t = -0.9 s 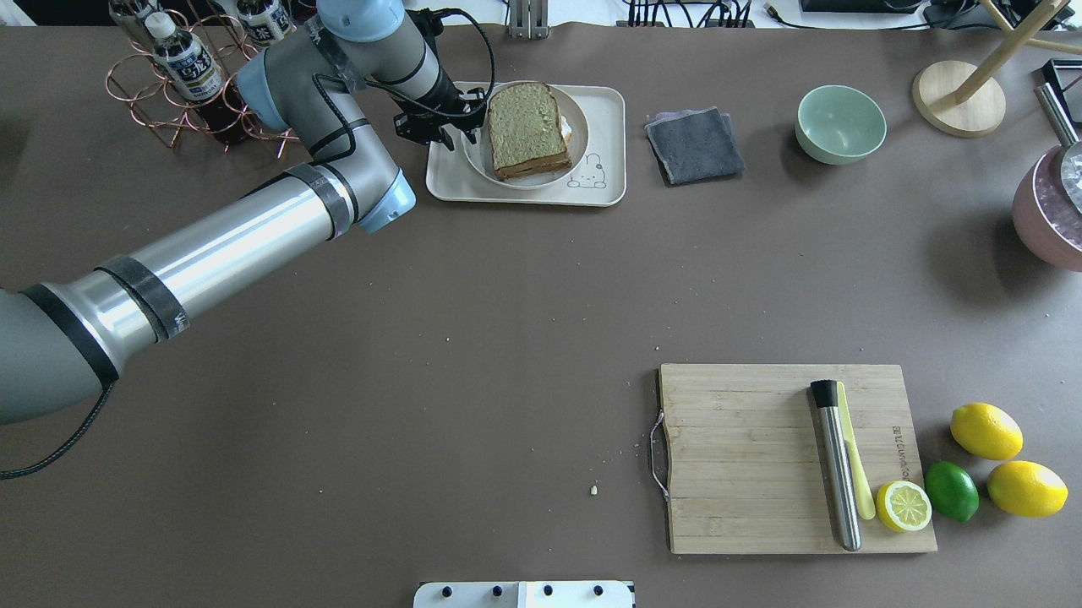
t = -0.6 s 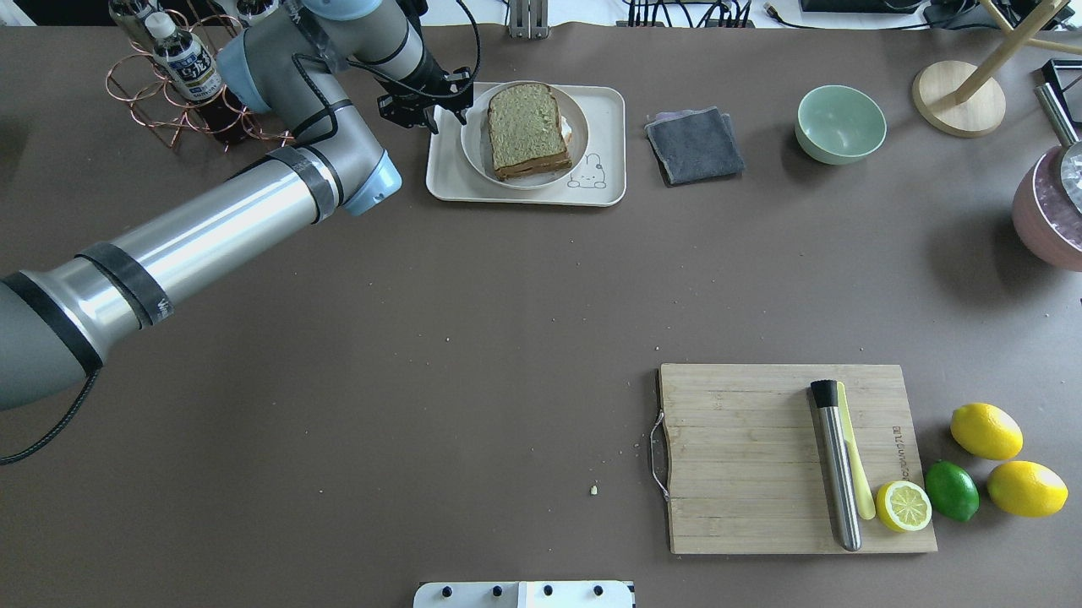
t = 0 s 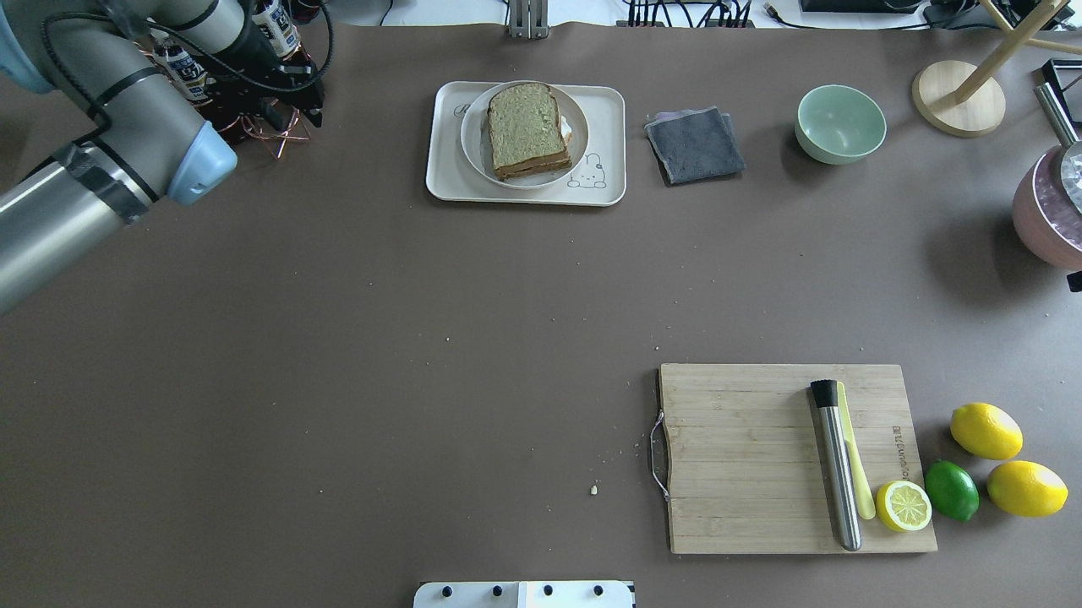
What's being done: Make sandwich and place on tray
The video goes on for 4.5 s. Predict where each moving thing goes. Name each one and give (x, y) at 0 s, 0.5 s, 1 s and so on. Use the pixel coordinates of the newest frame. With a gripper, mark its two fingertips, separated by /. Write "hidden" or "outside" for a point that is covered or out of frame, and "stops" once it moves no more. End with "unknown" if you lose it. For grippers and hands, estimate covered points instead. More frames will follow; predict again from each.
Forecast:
robot's left gripper: (280, 127)/(315, 124) (48, 148)/(93, 156) outside outside outside outside outside outside stops
robot's right gripper: (1080, 285)/outside outside outside outside outside outside outside outside stops

